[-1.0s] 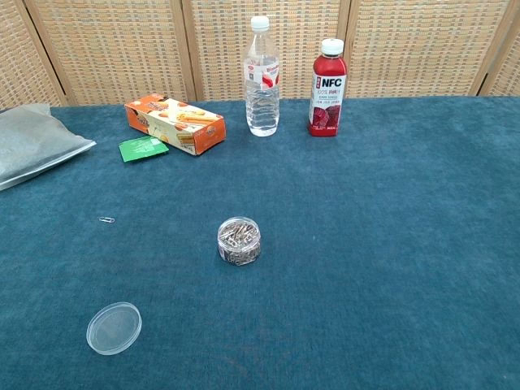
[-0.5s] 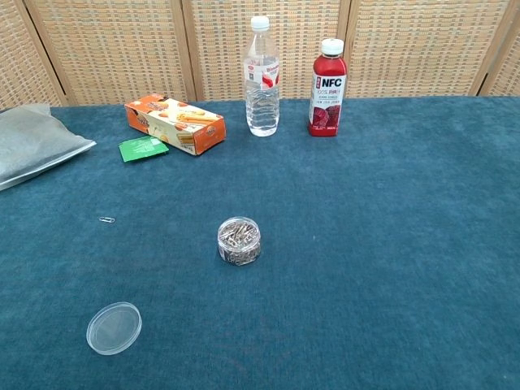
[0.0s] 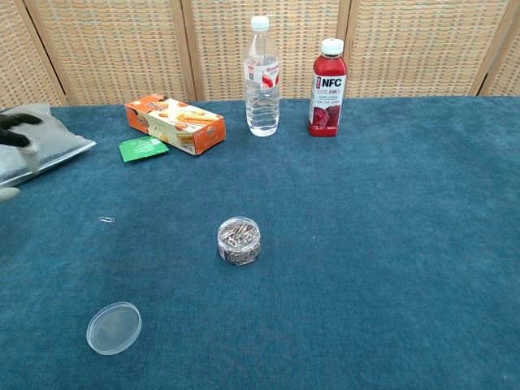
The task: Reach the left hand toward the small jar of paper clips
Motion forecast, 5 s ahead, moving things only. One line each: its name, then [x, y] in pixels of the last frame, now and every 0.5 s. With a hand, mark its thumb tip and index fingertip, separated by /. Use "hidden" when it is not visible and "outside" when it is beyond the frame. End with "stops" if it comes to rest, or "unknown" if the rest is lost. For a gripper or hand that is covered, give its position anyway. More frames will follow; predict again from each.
silver paper clip: [106, 219] [106, 219] [106, 219] [106, 219] [106, 219] [104, 219] [97, 214] [144, 199] [212, 213] [235, 228] [237, 236]
five-fingered robot hand: [19, 191]/[35, 171] [60, 208]/[73, 195] [90, 220]/[100, 209] [99, 225]/[109, 214] [103, 227]/[112, 217] [101, 224]/[105, 217] [98, 216]/[96, 213] [146, 202]/[143, 198] [214, 214]/[212, 211] [235, 231]/[243, 212] [223, 231]/[269, 148]

